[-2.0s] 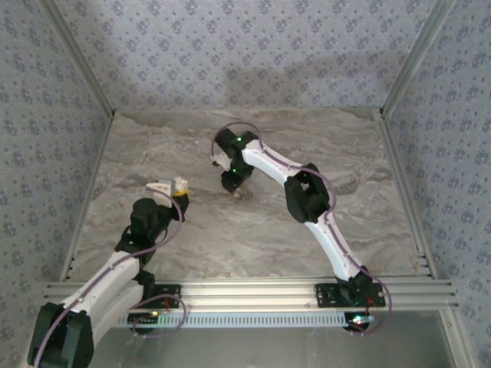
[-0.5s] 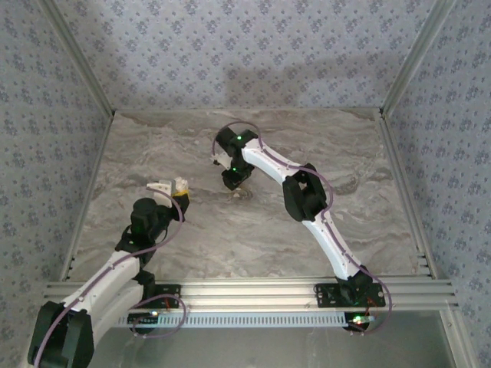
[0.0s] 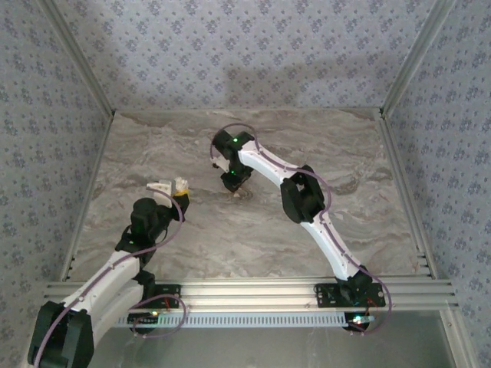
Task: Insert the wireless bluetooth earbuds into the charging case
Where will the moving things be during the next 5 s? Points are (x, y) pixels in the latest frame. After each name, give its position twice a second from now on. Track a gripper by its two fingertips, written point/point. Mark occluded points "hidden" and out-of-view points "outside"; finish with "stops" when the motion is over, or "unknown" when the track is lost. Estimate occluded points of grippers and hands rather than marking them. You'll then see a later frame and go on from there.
white round charging case: (181, 185) (181, 185) (190, 185) (220, 187) (232, 184) (233, 182) stops
white wireless earbud: (239, 189) hidden hidden (242, 166) (236, 177) (234, 180) (233, 181) (233, 182) (232, 182) (233, 182) (236, 179)
robot's left gripper: (182, 191)/(186, 191) (182, 191)/(186, 191) (191, 191)/(195, 192) (221, 192)/(224, 195) (235, 189)/(238, 192) (237, 188)/(240, 191) (236, 187)/(239, 190) stops
robot's right gripper: (234, 189)/(240, 183) (236, 188)/(238, 185) (236, 178)/(239, 176) (243, 170)/(245, 169) (236, 181)/(238, 179) (235, 182)/(237, 180) (234, 184)/(236, 182) (233, 184)/(235, 181) (233, 185)/(236, 181) (232, 188)/(238, 182) (239, 188)/(246, 182)

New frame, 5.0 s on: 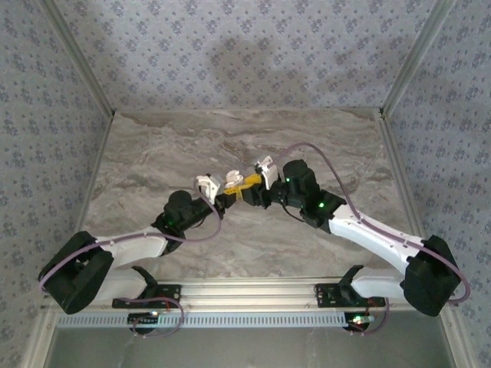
white round charging case: (234, 179) (240, 188) (247, 199) (248, 203) (245, 202) (245, 201) (244, 202) (243, 202) (243, 202) (239, 199) (235, 196)
white wireless earbud: (236, 179) (242, 189) (249, 201) (249, 205) (247, 203) (247, 202) (245, 203) (242, 202) (240, 202) hidden hidden
robot's left gripper: (235, 184)/(238, 187) (238, 193)/(240, 196) (247, 207)/(248, 211) (248, 209)/(249, 213) (247, 208)/(248, 211) (246, 206)/(247, 210) (245, 207)/(246, 211) (244, 207)/(245, 211) (244, 207)/(245, 211) (239, 201)/(241, 204) (232, 199)/(235, 202)
robot's right gripper: (239, 188)/(246, 181) (254, 193)/(262, 187) (265, 200)/(270, 189) (254, 213)/(256, 202) (248, 207)/(249, 200) (252, 205)/(253, 196) (247, 211)/(248, 203) (242, 209)/(243, 204) (244, 203)/(244, 203) (264, 199)/(264, 199) (284, 220)/(284, 220)

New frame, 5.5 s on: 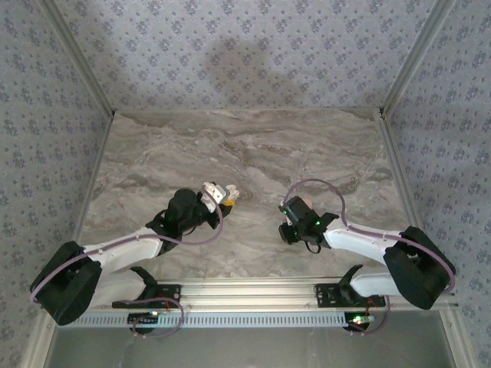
white wireless earbud: hidden (284, 225) (284, 225) (283, 223) (283, 222) (265, 206) (242, 187) (239, 189) (239, 192) stops
robot's left gripper: (230, 198)/(232, 201) (229, 198)/(232, 201) (227, 200)/(230, 202) (227, 199)/(229, 201) (226, 201)/(229, 204) (236, 204)/(238, 207) (241, 198)/(243, 201) (241, 196)/(243, 199) (241, 198)/(243, 201) stops
robot's right gripper: (284, 231)/(290, 229) (283, 215)/(292, 213) (280, 221)/(289, 219) (281, 225)/(287, 223) (281, 222)/(284, 220) (262, 179)/(265, 178) (243, 185)/(245, 183) (239, 189)/(241, 187) (239, 193)/(241, 190) (240, 196)/(241, 193) (239, 200)/(241, 196)

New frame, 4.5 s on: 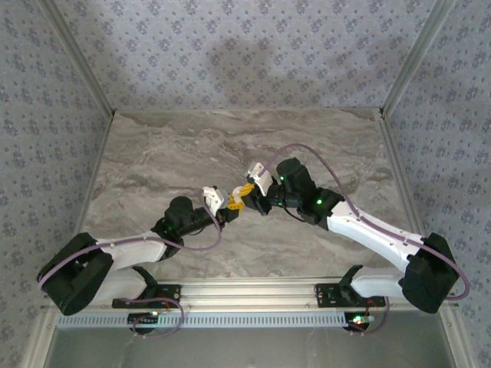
robot's right gripper: (240, 196)/(241, 193) (239, 200)/(241, 196) (240, 204)/(246, 192) (245, 202)/(249, 197) (243, 198)/(246, 194) (244, 196)/(249, 191) (242, 197)/(245, 194) (240, 201)/(242, 198) (238, 204)/(240, 200) (248, 196)/(255, 183) (243, 196)/(249, 186)

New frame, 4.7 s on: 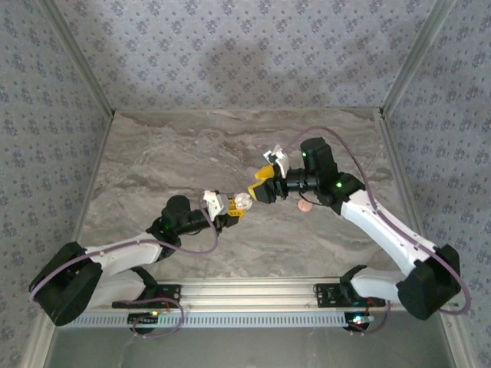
white round charging case: (242, 202) (242, 202) (242, 202) (249, 205) (256, 207) (262, 209) stops
robot's left gripper: (243, 206)/(245, 210) (244, 206)/(245, 210) (244, 205)/(245, 209) (256, 197)/(259, 200) (262, 212)/(264, 212) (247, 208)/(258, 210) (179, 185)/(206, 187) (122, 198)/(150, 189) (135, 185)/(162, 181) (133, 178)/(159, 173) (133, 178)/(159, 173)
robot's right gripper: (249, 190)/(256, 178) (241, 199)/(245, 190) (245, 204)/(247, 195) (275, 182)/(285, 179) (286, 183)/(298, 182) (287, 184)/(300, 183) (313, 193)/(340, 193) (339, 189)/(365, 194) (327, 176)/(353, 178) stops

